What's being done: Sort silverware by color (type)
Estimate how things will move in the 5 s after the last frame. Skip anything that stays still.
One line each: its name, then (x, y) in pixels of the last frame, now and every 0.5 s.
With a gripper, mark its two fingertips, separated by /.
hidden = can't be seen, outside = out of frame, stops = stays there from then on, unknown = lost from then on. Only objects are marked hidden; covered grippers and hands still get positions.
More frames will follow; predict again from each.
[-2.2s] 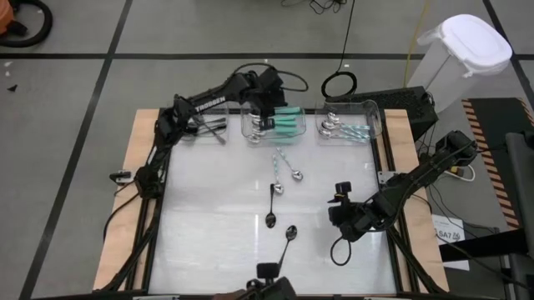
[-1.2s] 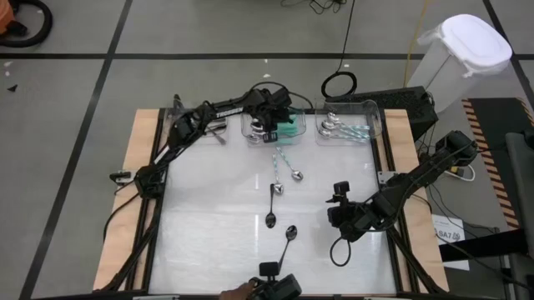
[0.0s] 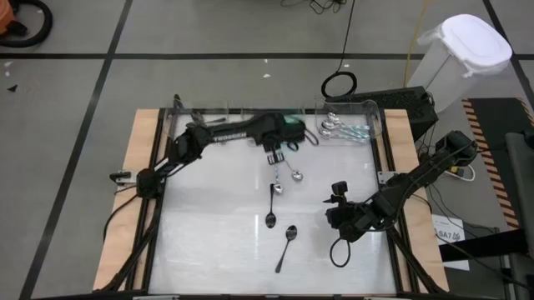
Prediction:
robot's left gripper: (268, 134)/(269, 140) (270, 169)/(272, 176) (273, 203)/(275, 210) (269, 201)/(273, 207) (284, 233)/(288, 239) (288, 238)/(293, 244) (288, 241)/(293, 246) (287, 241)/(293, 246) (286, 240)/(291, 245) (288, 242)/(289, 243) (291, 240)/(291, 240)
robot's right gripper: (325, 213)/(324, 202) (325, 214)/(324, 202) (321, 226)/(319, 214) (321, 228)/(320, 216) (316, 236)/(315, 224) (318, 238)/(316, 225) (315, 233)/(314, 221) (314, 234)/(313, 222) (315, 236)/(314, 223) (315, 236)/(314, 223) (319, 234)/(318, 222)

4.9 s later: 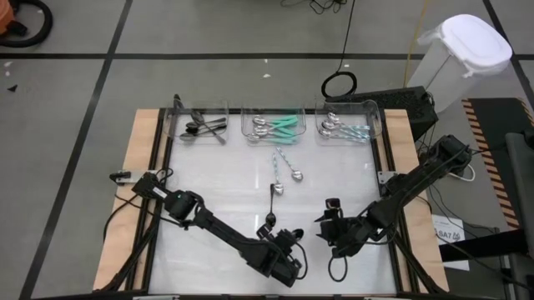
black spoon: (289, 247) (292, 229) (296, 211) (305, 201) (307, 176) (298, 168) (284, 166) (281, 167) (281, 170) stops
robot's left gripper: (289, 241)/(289, 241) (289, 224)/(289, 225) (306, 217)/(306, 218) (306, 201)/(306, 201) (313, 156)/(313, 156) (304, 169)/(304, 169) (284, 161)/(284, 162) (284, 164)/(284, 164) stops
robot's right gripper: (316, 235)/(315, 222) (320, 234)/(320, 221) (311, 237)/(312, 224) (308, 215)/(312, 203) (308, 206)/(312, 195) (316, 197)/(320, 186) (325, 192)/(328, 180) (311, 186)/(314, 175) (286, 190)/(289, 179) (274, 193)/(276, 182) (272, 186)/(274, 178)

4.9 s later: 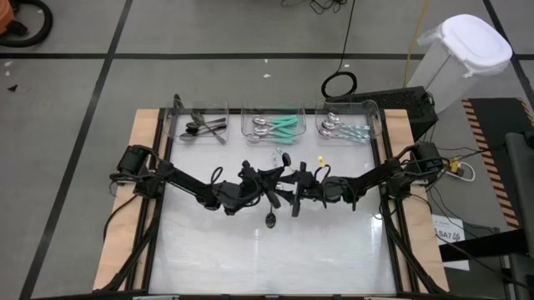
black spoon: (280, 172) (283, 176) (293, 179) (306, 186) (310, 194) (312, 198) (313, 199) (313, 200) (313, 202) stops
robot's left gripper: (283, 168)/(283, 168) (284, 170)/(285, 170) (284, 174)/(285, 176) (288, 185)/(289, 187) (307, 203)/(306, 211) (313, 199)/(308, 202) (310, 196)/(304, 199) (311, 195)/(306, 197) (311, 197)/(306, 198) (315, 199)/(309, 199) (314, 197)/(311, 197)
robot's right gripper: (272, 188)/(274, 178) (273, 179)/(273, 179) (285, 181)/(285, 181) (306, 188)/(306, 188) (308, 196)/(308, 196) (313, 202)/(313, 201) (313, 203)/(313, 203) (314, 203)/(314, 203) (316, 210)/(316, 209) (318, 215)/(318, 215) (317, 217)/(317, 215)

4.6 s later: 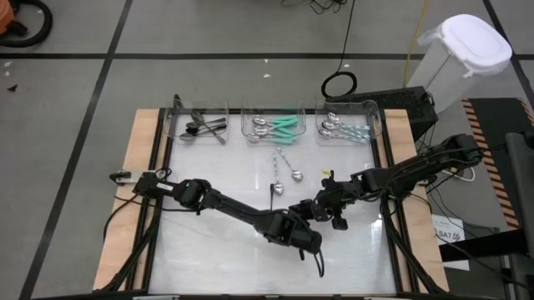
black spoon: (313, 206) (313, 204) (313, 203) (309, 199) (294, 177) (270, 154) (242, 139) (215, 125) (203, 122) (203, 125) (204, 126)
robot's left gripper: (315, 198)/(309, 199) (313, 197)/(311, 198) (311, 197)/(310, 197) (309, 195)/(309, 195) (292, 174)/(292, 175) (268, 146)/(268, 147) (252, 118)/(252, 119) (217, 120)/(217, 120) (196, 123)/(196, 124) (198, 121)/(199, 122) (199, 126)/(199, 127)
robot's right gripper: (318, 215)/(318, 215) (317, 217)/(317, 215) (317, 214)/(316, 212) (330, 213)/(329, 205) (333, 201)/(332, 192) (334, 204)/(333, 195) (336, 209)/(334, 200) (336, 212)/(334, 203) (332, 213)/(329, 204) stops

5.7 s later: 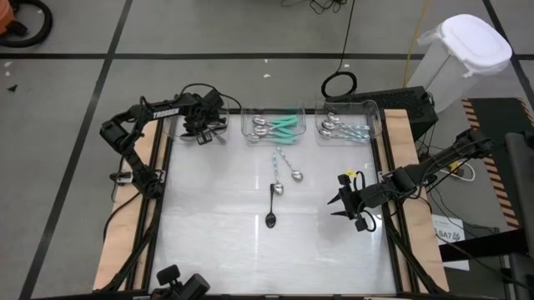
robot's left gripper: (197, 126)/(197, 128) (195, 124)/(197, 127) (200, 120)/(203, 124) (221, 139)/(224, 142) (238, 165)/(241, 168) (260, 186)/(262, 190) (264, 186)/(265, 191) stops
robot's right gripper: (331, 214)/(328, 204) (331, 213)/(328, 204) (330, 212)/(327, 202) (325, 205)/(323, 195) (302, 185)/(304, 176) (298, 187)/(298, 180) (301, 181)/(301, 175) (299, 178)/(298, 172) (294, 175)/(293, 169) (296, 171)/(296, 170) (299, 176)/(299, 176)

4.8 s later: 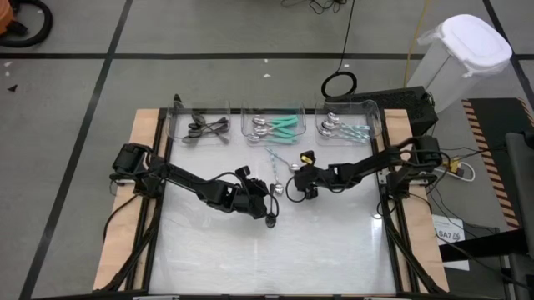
spoon with blue patterned handle: (285, 161) (292, 170) (300, 190) (303, 202) (308, 214) (312, 221) (315, 226) (316, 227) (316, 229) (313, 225) (309, 217)
robot's left gripper: (264, 183)/(266, 187) (264, 181)/(266, 186) (265, 181)/(267, 185) (266, 186)/(268, 191) (278, 192)/(279, 197) (293, 217)/(292, 223) (300, 215)/(299, 231) (321, 220)/(320, 237) (321, 225)/(321, 232) (321, 230)/(321, 231) (309, 200)/(309, 200)
robot's right gripper: (297, 172)/(297, 172) (304, 181)/(304, 181) (312, 199)/(312, 199) (318, 208)/(318, 208) (328, 216)/(328, 216) (337, 225)/(337, 225) (337, 227)/(337, 227) (337, 227)/(337, 227) (338, 229)/(338, 229) (337, 229)/(337, 229) (321, 202)/(320, 195)

